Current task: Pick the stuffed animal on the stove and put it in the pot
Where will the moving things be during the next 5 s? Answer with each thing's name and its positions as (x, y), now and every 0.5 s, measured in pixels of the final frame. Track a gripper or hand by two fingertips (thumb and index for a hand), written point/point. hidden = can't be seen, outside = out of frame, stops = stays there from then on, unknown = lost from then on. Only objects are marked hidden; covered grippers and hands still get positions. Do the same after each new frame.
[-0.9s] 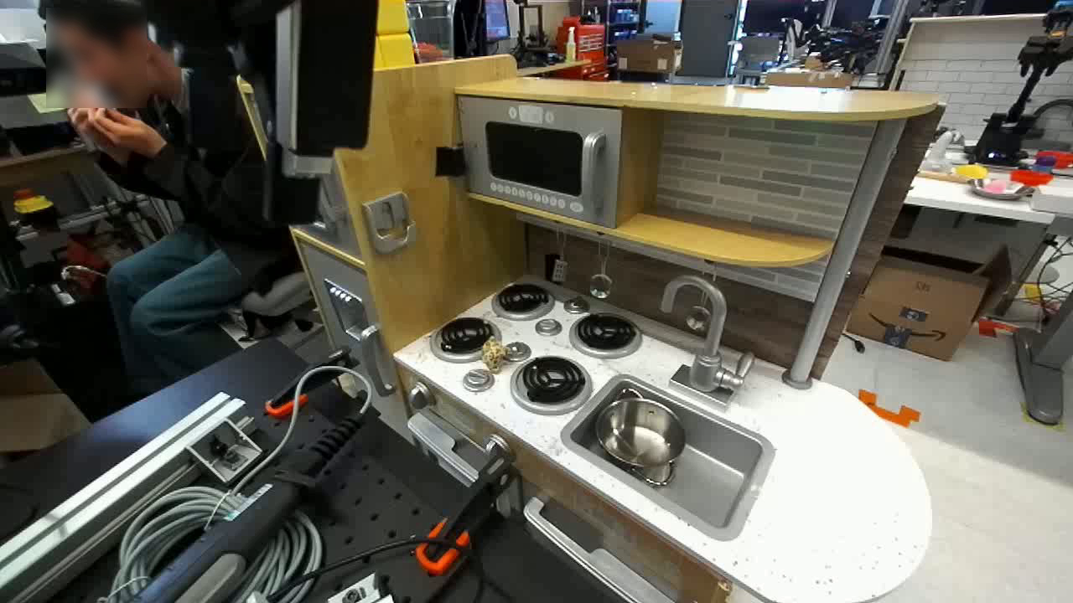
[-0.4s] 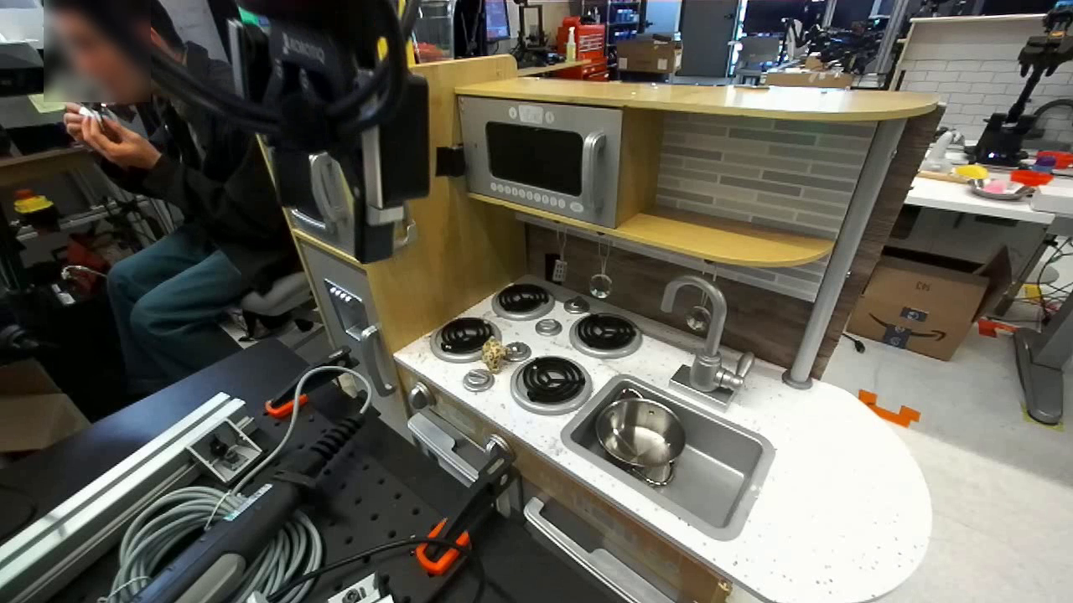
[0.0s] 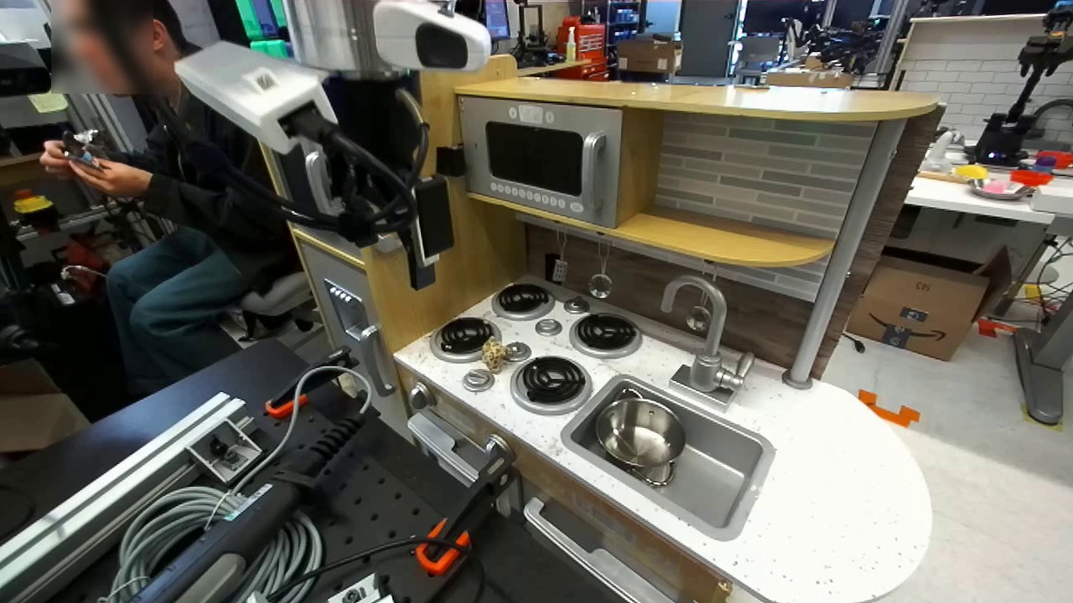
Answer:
hand on the right: (96, 161)/(72, 161) (107, 202)/(89, 209) (132, 221)/(119, 235) stops
gripper: (423, 283)/(370, 246) (424, 297)/(372, 264) (495, 304)/(406, 290) (506, 300)/(410, 299) (481, 326)/(387, 323) (481, 298)/(414, 306) (509, 309)/(455, 322) (523, 333)/(472, 345) (516, 343)/(466, 352) (517, 345)/(469, 353) (505, 361)/(475, 366)

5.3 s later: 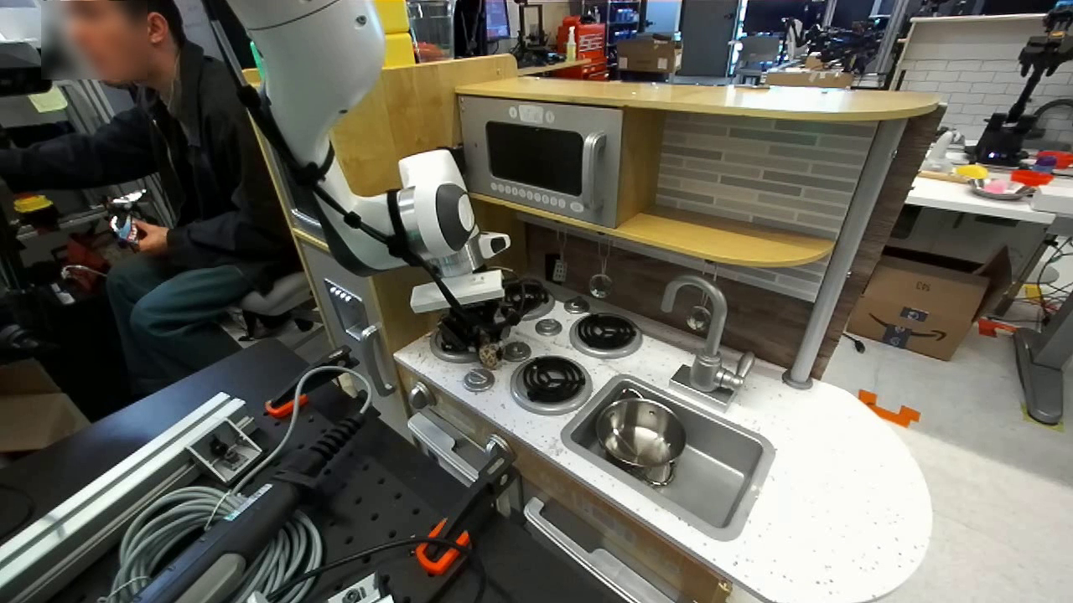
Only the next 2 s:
small spotted stuffed animal: (490, 353) (537, 374) (585, 394) (617, 413) (618, 431)
gripper: (501, 356)/(485, 359) (549, 337)/(542, 337) (618, 384)/(611, 383) (632, 417)/(624, 414) (659, 417)/(623, 403)

